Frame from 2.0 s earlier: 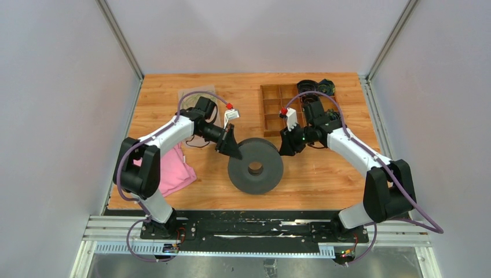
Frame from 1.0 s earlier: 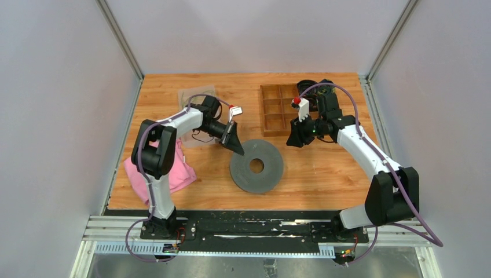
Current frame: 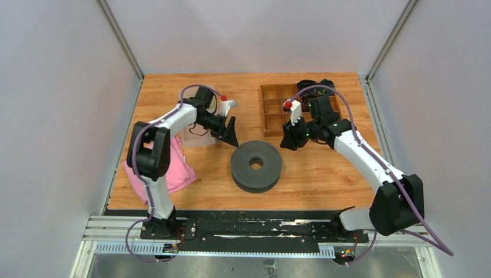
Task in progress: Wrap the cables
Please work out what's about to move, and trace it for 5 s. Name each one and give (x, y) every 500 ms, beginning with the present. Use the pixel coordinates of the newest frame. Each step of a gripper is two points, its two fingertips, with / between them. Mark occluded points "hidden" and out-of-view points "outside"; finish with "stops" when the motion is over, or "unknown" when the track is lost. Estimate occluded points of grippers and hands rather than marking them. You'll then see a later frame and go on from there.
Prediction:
dark grey spool: (256, 167) (257, 167) (262, 166) (267, 165) (270, 164) (270, 164) (270, 164) (270, 164) (269, 164) stops
robot's left gripper: (231, 142)/(239, 145) (210, 141)/(220, 156) (210, 147)/(215, 164) (228, 167)/(225, 182) (229, 181)/(227, 187) (229, 181)/(229, 181) (230, 167)/(230, 167) (240, 151)/(240, 151) (248, 138)/(248, 138) (254, 136)/(254, 136) (264, 136)/(264, 136)
robot's right gripper: (280, 146)/(285, 141) (260, 161)/(267, 149) (267, 158)/(274, 145) (275, 156)/(281, 143) (275, 156)/(280, 143) (275, 157)/(281, 144) (281, 159)/(287, 146) (288, 156)/(297, 145) (289, 157)/(298, 147) (285, 158)/(293, 149) (286, 154)/(294, 148)

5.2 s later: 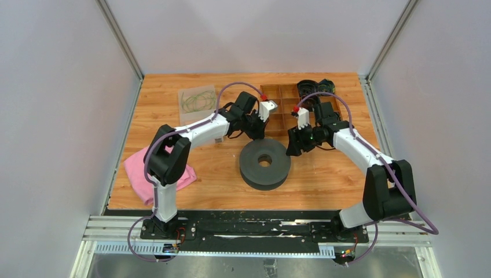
dark grey spool: (265, 164) (261, 163) (255, 162) (254, 159) (253, 158) (254, 157) stops
robot's left gripper: (265, 137)/(265, 137) (265, 136)/(265, 136) (257, 133)/(257, 133) (260, 119)/(260, 119) (259, 119)/(259, 119) (239, 117)/(239, 117) (226, 131)/(226, 131) (222, 130)/(222, 130) (254, 125)/(254, 125) (269, 127)/(269, 127) (276, 130)/(276, 130)
robot's right gripper: (287, 154)/(295, 148) (280, 159)/(284, 158) (273, 151)/(275, 151) (272, 148)/(274, 148) (272, 147)/(274, 147) stops

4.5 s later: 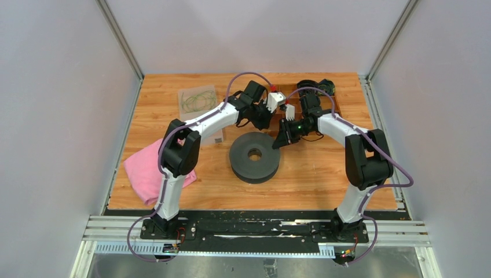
robot's left gripper: (269, 127)/(269, 127) (276, 130)/(276, 130) (277, 132)/(277, 132) (283, 139)/(283, 139) (285, 142)/(285, 142) (286, 144)/(286, 144) (286, 145)/(286, 145) (283, 142)/(283, 142) stops
robot's right gripper: (273, 147)/(275, 146) (274, 145)/(276, 145) (279, 141)/(284, 140) (286, 139)/(291, 139) (290, 145)/(295, 145) (286, 151)/(289, 152) (282, 148)/(284, 148) (279, 145)/(281, 145) (275, 146)/(277, 146) (271, 146)/(272, 147) (272, 145)/(272, 145)

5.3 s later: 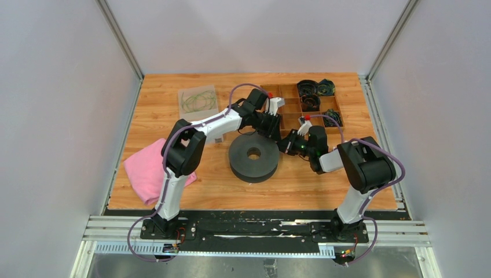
dark grey spool: (253, 157) (252, 158) (252, 158) (252, 158) (252, 158) (248, 158) (240, 156) (235, 154) stops
robot's left gripper: (278, 139)/(282, 141) (272, 128)/(281, 134) (270, 127)/(280, 133) (243, 117)/(254, 126) (215, 141)/(227, 148) (217, 137)/(227, 142) (215, 134)/(225, 138) (195, 124)/(207, 127) (185, 114)/(204, 121) (167, 106)/(190, 112) (164, 111)/(188, 117)
robot's right gripper: (272, 145)/(273, 145) (269, 147)/(270, 148) (270, 148)/(270, 148) (278, 141)/(282, 140) (273, 146)/(281, 140) (261, 157)/(267, 149) (240, 160)/(245, 151) (224, 155)/(228, 146) (240, 147)/(247, 132) (300, 111)/(321, 101) (321, 125)/(345, 116)

